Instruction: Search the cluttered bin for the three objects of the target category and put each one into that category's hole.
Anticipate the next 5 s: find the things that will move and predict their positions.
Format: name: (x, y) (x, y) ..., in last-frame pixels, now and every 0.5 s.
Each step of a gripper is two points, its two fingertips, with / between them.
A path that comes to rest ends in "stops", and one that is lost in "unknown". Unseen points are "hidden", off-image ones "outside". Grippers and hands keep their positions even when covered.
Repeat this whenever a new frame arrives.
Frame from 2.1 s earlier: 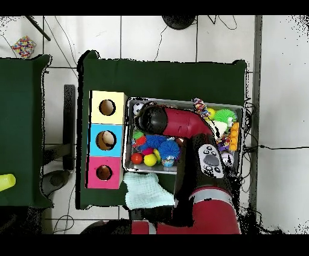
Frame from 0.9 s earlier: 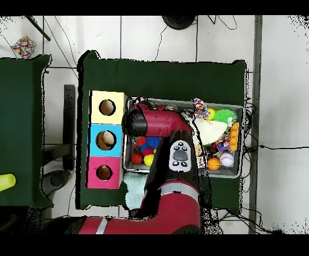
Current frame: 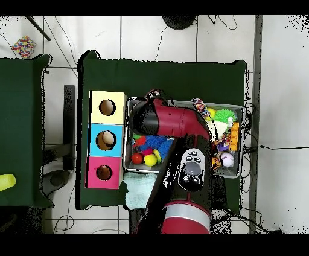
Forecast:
gripper: (163, 94)/(169, 101) (162, 107)/(168, 114) (162, 115)/(167, 122) (162, 114)/(167, 121) (160, 114)/(164, 122) (160, 113)/(160, 113) (160, 114)/(160, 114) (154, 113)/(154, 113) (146, 116)/(146, 116) (150, 119)/(150, 119) (152, 124)/(152, 124)

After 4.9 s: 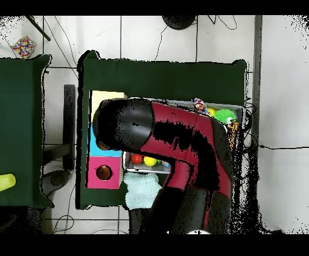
tiger plush toy: hidden hidden (144, 118) (143, 133) (142, 150) (135, 161) (118, 166) (113, 163) (116, 158) (116, 157) (111, 158)
gripper: (152, 124)/(152, 124) (141, 125)/(141, 125) (145, 127)/(145, 127) (144, 145)/(144, 145) (146, 160)/(146, 160) (138, 171)/(138, 171) (115, 175)/(115, 175) (114, 169)/(114, 169) (123, 161)/(123, 161) (120, 163)/(120, 163) (112, 166)/(112, 166)

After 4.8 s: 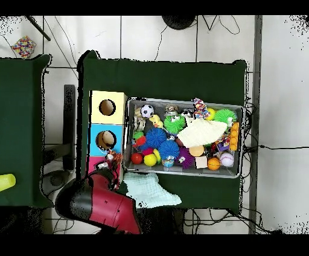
tiger plush toy: (114, 157) (106, 160) (104, 167) (104, 171) (103, 175) (102, 189) (106, 195) (108, 196) (107, 193) (103, 187) (97, 178)
gripper: (117, 165)/(117, 165) (109, 168)/(109, 168) (107, 175)/(107, 175) (108, 179)/(108, 179) (106, 184)/(106, 184) (105, 205)/(105, 205) (109, 210)/(109, 210) (110, 204)/(110, 204) (107, 198)/(107, 198) (104, 192)/(104, 192) (97, 186)/(97, 186)

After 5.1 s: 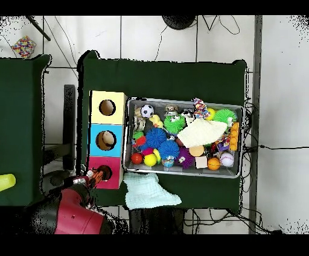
tiger plush toy: (96, 176) (95, 171) (101, 169) (106, 167) (113, 167) (116, 168) (113, 170) (110, 172) (109, 172) (105, 172) (104, 173)
gripper: (96, 183)/(96, 183) (96, 177)/(96, 177) (103, 176)/(103, 176) (109, 175)/(109, 175) (117, 174)/(117, 174) (117, 176)/(117, 176) (114, 180)/(114, 180) (111, 183)/(111, 183) (110, 182)/(110, 182) (106, 182)/(106, 182) (103, 182)/(103, 182)

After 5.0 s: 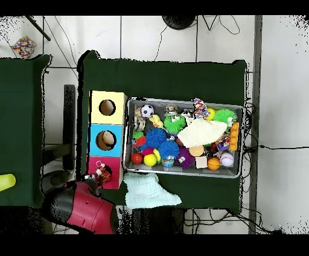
gripper: (103, 182)/(103, 182) (101, 180)/(104, 190) (106, 182)/(108, 192) (108, 185)/(111, 196) (112, 167)/(114, 178) (114, 148)/(116, 159) (111, 150)/(111, 150) (108, 150)/(108, 150) (110, 154)/(110, 154) (116, 162)/(116, 162) (118, 171)/(118, 171)

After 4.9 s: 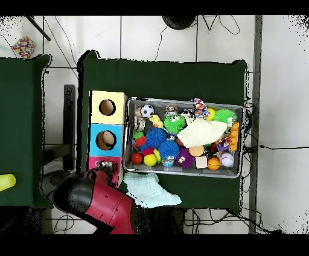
gripper: (118, 169)/(118, 169) (116, 176)/(116, 176) (110, 178)/(110, 178) (109, 176)/(109, 176) (109, 174)/(109, 174) (110, 172)/(110, 172) (109, 181)/(109, 181) (105, 201)/(105, 201) (106, 192)/(106, 192) (139, 165)/(139, 165) (189, 135)/(189, 135)

